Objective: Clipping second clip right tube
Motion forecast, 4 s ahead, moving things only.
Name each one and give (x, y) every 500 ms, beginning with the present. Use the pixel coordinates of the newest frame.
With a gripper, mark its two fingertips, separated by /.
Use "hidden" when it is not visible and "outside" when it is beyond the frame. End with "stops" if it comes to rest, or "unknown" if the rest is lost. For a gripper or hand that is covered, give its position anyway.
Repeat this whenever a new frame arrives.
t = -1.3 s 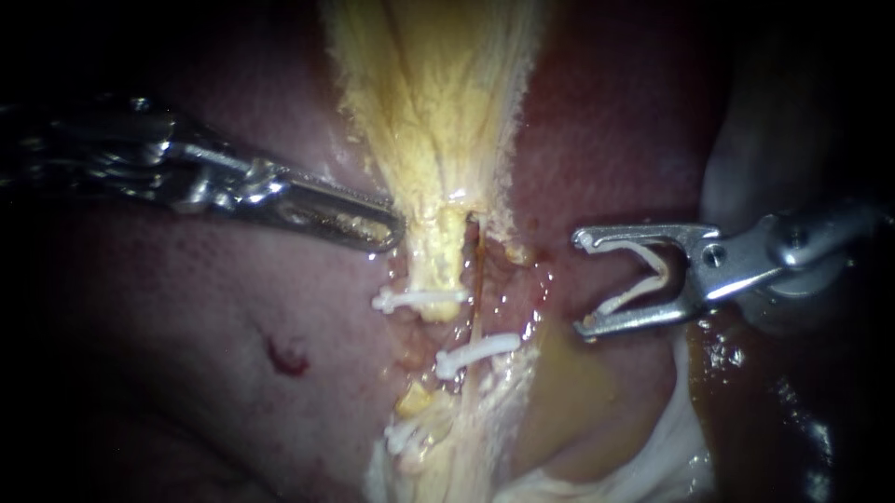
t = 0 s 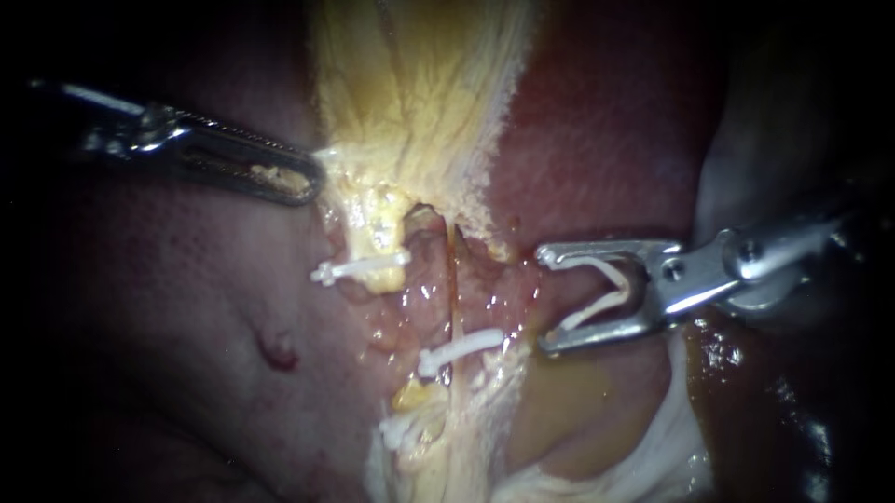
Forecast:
white surgical clip: (589, 298) (543, 309) (503, 316) (475, 331) (466, 356) (465, 372) stops
right gripper: (538, 254)/(541, 347) (499, 273)/(498, 355) (466, 287)/(457, 360) (433, 303)/(430, 375) (415, 331)/(423, 407) (409, 350)/(424, 429) (409, 365)/(422, 418) (409, 380)/(416, 397) (413, 373)/(418, 390)

